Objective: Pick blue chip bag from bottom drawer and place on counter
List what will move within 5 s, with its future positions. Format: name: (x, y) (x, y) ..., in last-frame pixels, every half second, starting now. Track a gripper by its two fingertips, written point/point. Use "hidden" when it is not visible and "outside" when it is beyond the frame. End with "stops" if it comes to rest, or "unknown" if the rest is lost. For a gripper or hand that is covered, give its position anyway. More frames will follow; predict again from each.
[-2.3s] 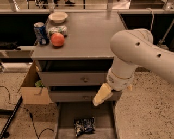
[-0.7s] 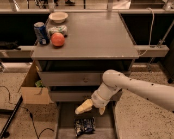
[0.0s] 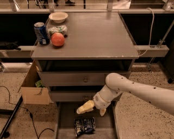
robot gripper with tan fingers: (78, 112)/(102, 116) (83, 114)/(106, 122) (87, 117)/(108, 125) (85, 120)/(106, 125) (83, 119)/(105, 125) (81, 120)/(102, 126) (80, 120)/(101, 126) (80, 120)/(99, 125) (79, 121)/(98, 123) (81, 122)/(99, 121) (83, 120)/(101, 118)

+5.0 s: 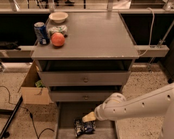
robot gripper with tan fingers: (83, 120)/(101, 118) (82, 120)/(99, 119) (76, 121)/(94, 119) (73, 122)/(91, 120) (73, 121)/(91, 120) (79, 118)/(96, 119) (85, 115)/(101, 119) (82, 118)/(102, 122) (80, 121)/(101, 125) (79, 125)/(100, 128) (77, 128)/(98, 131)

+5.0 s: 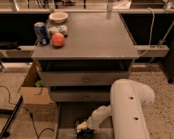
blue chip bag: (85, 127) (85, 127) (85, 127) (85, 127) (84, 127) (83, 127) (82, 127) (83, 127) (85, 127) (88, 121) hidden
robot gripper with tan fingers: (77, 128)/(98, 131) (76, 127)/(97, 129) (76, 125)/(96, 127) (77, 128)/(97, 131) (80, 129)/(95, 131) (82, 130)/(92, 131) (84, 130)/(90, 131) (85, 130)/(90, 130) (86, 130)/(91, 130) (90, 120)/(94, 120) (92, 119)/(97, 119)

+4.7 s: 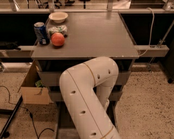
blue chip bag: hidden hidden hidden hidden hidden hidden (112, 124) (113, 125) (117, 124) (118, 125) (119, 126)
robot gripper with tan fingers: (91, 117)/(95, 117) (93, 119)/(97, 119) (98, 123)/(102, 123) (103, 127)/(108, 127) (107, 127)/(111, 127) (110, 127)/(115, 127) (114, 127)/(119, 127) (115, 128)/(120, 128) (119, 128)/(124, 127) (120, 128)/(125, 128) (121, 129)/(126, 129)

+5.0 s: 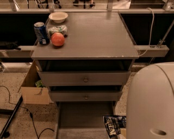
blue chip bag: (119, 126) (126, 127) (134, 129) (141, 131) (142, 131) (150, 129) (157, 122) (161, 115) (159, 110) (158, 105) (156, 103)
robot gripper with tan fingers: (121, 129)/(126, 129) (127, 131)/(132, 130) (134, 133)/(139, 131) (139, 134)/(144, 132) (139, 134)/(145, 132) (147, 132)/(152, 130) (154, 128)/(160, 125) (158, 122)/(164, 119) (157, 117)/(162, 114) (155, 112)/(161, 109) (156, 110)/(161, 107)

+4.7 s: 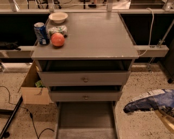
blue chip bag: (157, 103) (156, 103) (154, 103) (149, 90) (140, 72) (134, 64) (128, 56) (125, 46) (128, 33) (129, 29) (128, 28)
robot gripper with tan fingers: (155, 110)/(160, 107) (156, 110)/(161, 107) (158, 111)/(163, 107) (150, 97)/(155, 94) (139, 78)/(143, 75) (134, 70)/(138, 67) (129, 62)/(133, 58) (126, 52)/(130, 49) (127, 40)/(130, 36) (128, 37)/(131, 33) (127, 36)/(130, 32)

